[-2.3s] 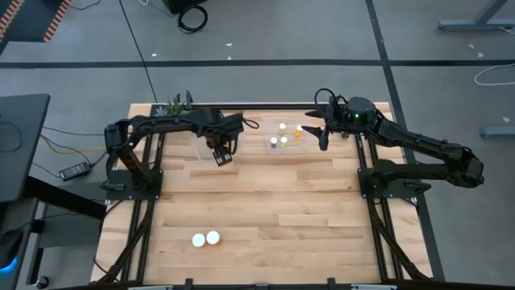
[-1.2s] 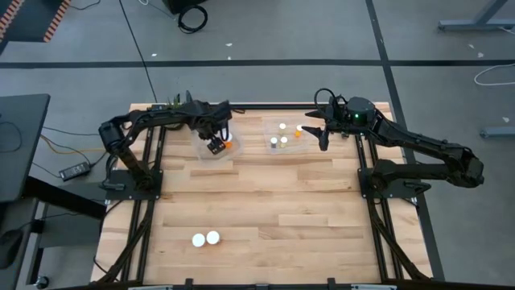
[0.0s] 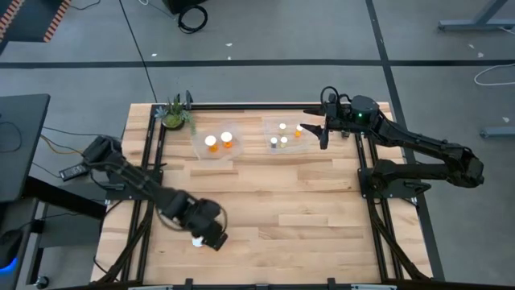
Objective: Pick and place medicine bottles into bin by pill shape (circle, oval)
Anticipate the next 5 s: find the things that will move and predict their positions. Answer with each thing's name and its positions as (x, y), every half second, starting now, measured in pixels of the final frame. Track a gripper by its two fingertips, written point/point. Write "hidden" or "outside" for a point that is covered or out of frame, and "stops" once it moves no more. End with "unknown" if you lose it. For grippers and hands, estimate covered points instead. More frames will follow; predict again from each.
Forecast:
robot's left gripper: (206, 233)/(217, 242) (183, 256)/(196, 263) (189, 243)/(201, 253) (195, 238)/(205, 247) (194, 230)/(203, 238) (204, 189)/(212, 199) (216, 158)/(222, 167) (211, 146)/(217, 155) (212, 150)/(218, 158) (209, 152)/(218, 161) (214, 146)/(223, 156)

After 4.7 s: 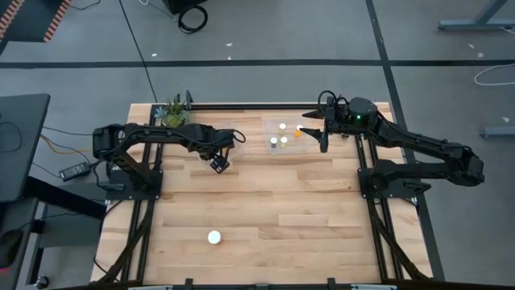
robot's left gripper: (209, 151)/(218, 161) (228, 157)/(235, 168) (203, 200)/(212, 211) (198, 250)/(207, 257) (209, 237)/(220, 247) (213, 235)/(221, 243) (232, 214)/(238, 223) (238, 167)/(243, 175) (233, 159)/(237, 166) (229, 147)/(233, 154) (228, 144)/(233, 152)

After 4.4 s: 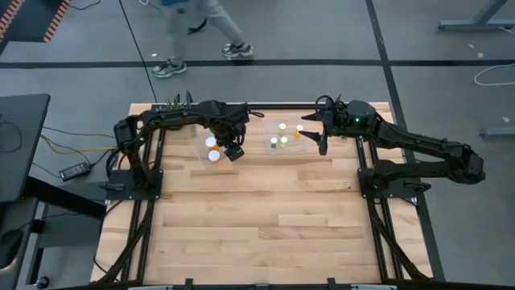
robot's left gripper: (229, 148)/(234, 155) (228, 143)/(233, 151) (227, 144)/(231, 152) (227, 143)/(232, 154) (233, 138)/(237, 148) (246, 149)/(249, 158) (249, 168)/(250, 174) (238, 162)/(238, 166) (216, 142)/(217, 145) (205, 146)/(205, 146) (200, 156)/(200, 156)
robot's right gripper: (299, 132)/(301, 118) (299, 132)/(301, 118) (299, 132)/(301, 119) (299, 132)/(301, 119) (299, 135)/(301, 121) (304, 148)/(304, 135) (315, 157)/(314, 143) (316, 156)/(316, 144) (317, 142)/(321, 131) stops

